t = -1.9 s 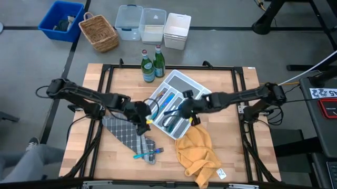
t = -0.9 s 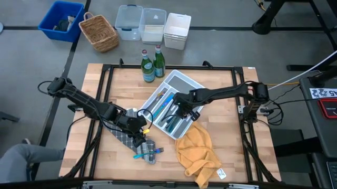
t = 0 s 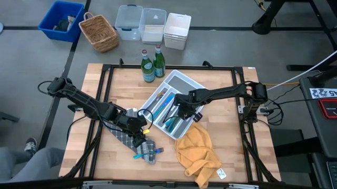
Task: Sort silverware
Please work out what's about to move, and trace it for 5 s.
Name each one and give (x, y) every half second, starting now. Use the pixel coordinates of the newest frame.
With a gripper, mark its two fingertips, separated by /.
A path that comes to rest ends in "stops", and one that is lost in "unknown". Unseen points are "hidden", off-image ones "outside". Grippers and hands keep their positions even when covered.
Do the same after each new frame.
teal-handled fork: (148, 153) (148, 153) (148, 153) (148, 153) (148, 153) (148, 153) (148, 152) (150, 149) (163, 128) (173, 117) (174, 118)
robot's left gripper: (144, 138)/(146, 140) (146, 137)/(147, 139) (146, 136)/(147, 139) (149, 148)/(149, 151) (149, 154)/(149, 157) (149, 150)/(150, 154) (149, 151)/(149, 152) (150, 149)/(150, 149) (167, 127)/(167, 127) (177, 113)/(177, 113) (176, 115)/(177, 115)
robot's right gripper: (185, 113)/(182, 111) (185, 113)/(183, 111) (184, 108)/(182, 106) (185, 107)/(183, 105) (186, 105)/(185, 103) (186, 107)/(185, 104) (189, 107)/(188, 105) (192, 105)/(190, 103) (203, 101)/(202, 98) (209, 102)/(209, 99) (207, 107)/(207, 104)

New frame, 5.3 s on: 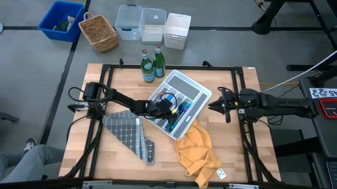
robot's left gripper: (177, 115)/(177, 115) (177, 108)/(179, 110) (158, 100)/(158, 103) (139, 101)/(139, 105) (133, 101)/(133, 104) stops

